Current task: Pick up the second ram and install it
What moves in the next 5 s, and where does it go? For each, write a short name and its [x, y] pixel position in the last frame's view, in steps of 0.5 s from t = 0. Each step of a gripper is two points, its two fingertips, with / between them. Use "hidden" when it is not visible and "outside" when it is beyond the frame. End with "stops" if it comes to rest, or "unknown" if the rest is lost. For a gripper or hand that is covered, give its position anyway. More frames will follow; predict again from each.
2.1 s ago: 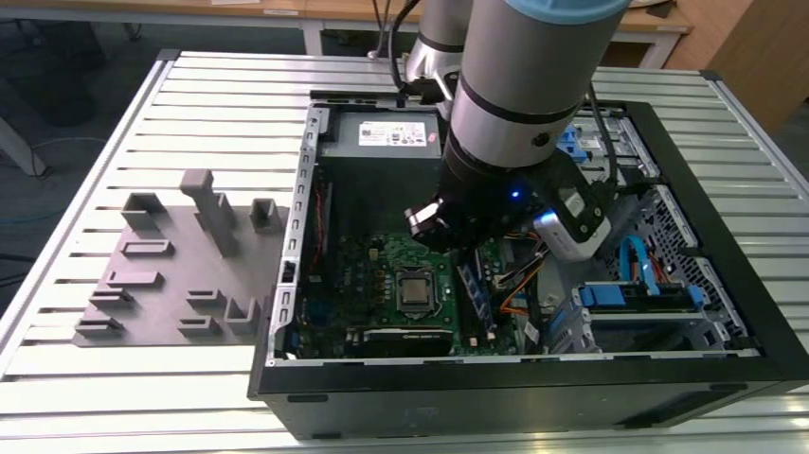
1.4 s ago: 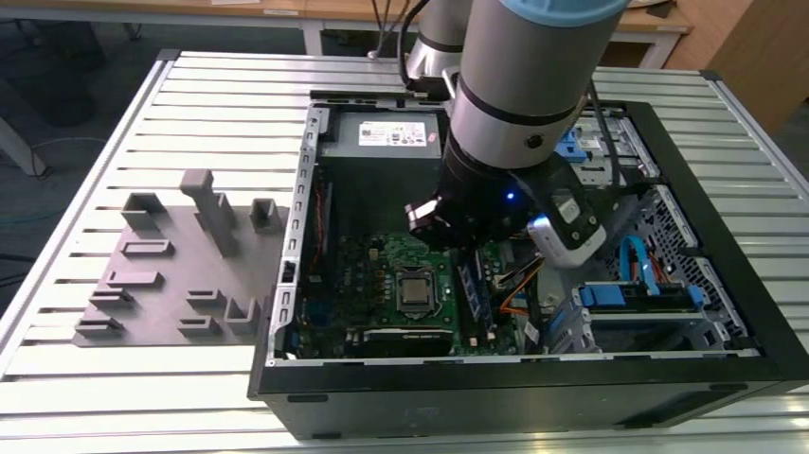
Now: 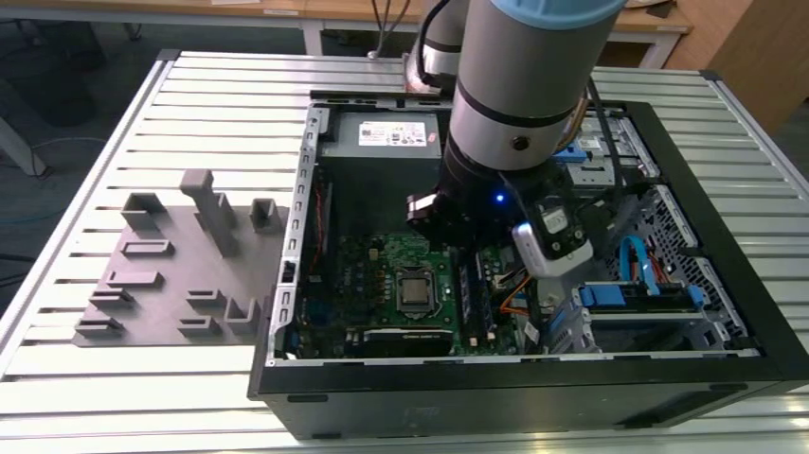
blue RAM stick: [470, 269] [471, 269] [471, 269] [471, 270] [470, 273] [469, 275] [469, 278] [470, 280] stops
gripper: [464, 260]/[464, 260] [465, 260]/[464, 260] [465, 260]/[464, 260] [464, 261]/[464, 261] [464, 264]/[463, 264] [463, 266]/[462, 266] [463, 270]/[463, 270] [466, 273]/[465, 273] [467, 276]/[467, 276] stops

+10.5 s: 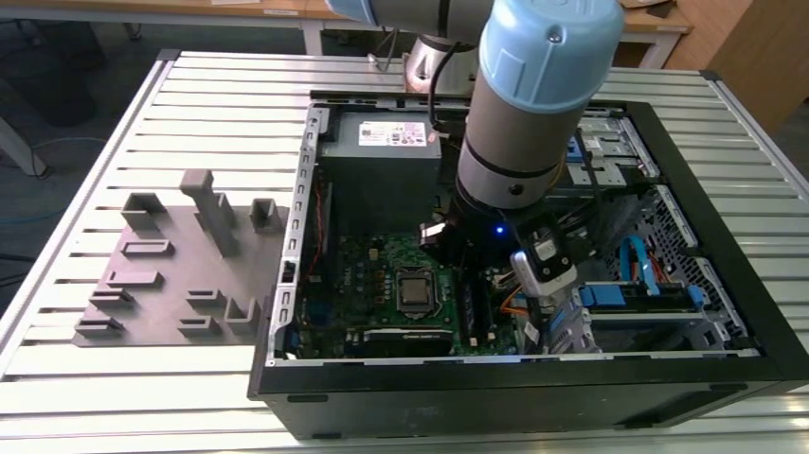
gripper: [468, 277]/[468, 277] [469, 276]/[469, 276] [470, 277]/[470, 277] [470, 277]/[470, 277] [469, 279]/[469, 279] [469, 281]/[468, 281] [469, 281]/[468, 281] [472, 281]/[465, 281] [474, 275]/[467, 275] [476, 265]/[470, 265] [475, 257]/[475, 257]

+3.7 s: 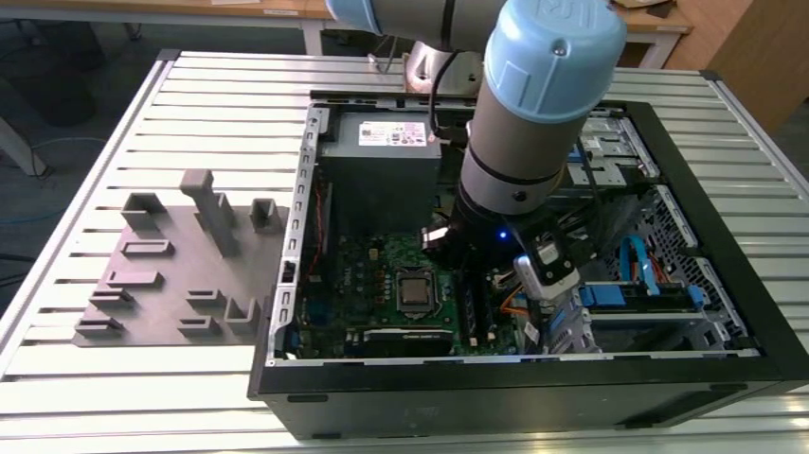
gripper: [472, 280]/[465, 280] [475, 271]/[468, 271] [474, 262]/[474, 262] [475, 257]/[475, 257] [475, 257]/[475, 257] [475, 257]/[475, 257] [473, 252]/[473, 252] [469, 243]/[469, 243] [466, 239]/[466, 239] [463, 243]/[463, 243] [462, 247]/[462, 247]

